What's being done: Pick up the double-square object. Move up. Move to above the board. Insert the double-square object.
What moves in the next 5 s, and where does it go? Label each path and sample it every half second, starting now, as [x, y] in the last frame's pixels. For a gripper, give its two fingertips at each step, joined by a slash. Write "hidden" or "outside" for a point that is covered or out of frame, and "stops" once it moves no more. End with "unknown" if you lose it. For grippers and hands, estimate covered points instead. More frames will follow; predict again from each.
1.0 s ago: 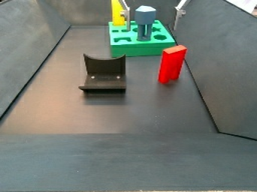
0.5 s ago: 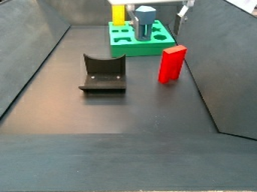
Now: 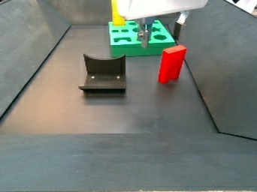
red double-square block: [172, 64] [172, 64] [172, 64] [172, 64] [169, 65] [173, 68] [174, 61] [176, 48] [173, 28] [170, 12] [167, 2]
gripper: [146, 46]/[173, 39] [162, 52]/[185, 46] [157, 59]/[180, 52] [158, 67]/[179, 59] [164, 66]/[174, 62] [168, 68]/[178, 64] [168, 64]/[178, 61] [171, 49]/[182, 46] [166, 30]/[178, 26] [165, 4]/[178, 0] outside

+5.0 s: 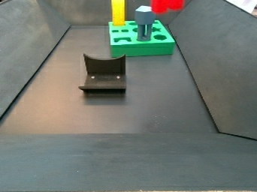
red double-square block: [167, 2] hidden hidden hidden hidden hidden [122, 2] [121, 8] [120, 11] [120, 14] [120, 18]
gripper: outside outside outside outside outside outside outside [116, 3]/[126, 5] [117, 13]/[127, 14] [116, 14]/[125, 15] [115, 15]/[125, 16]

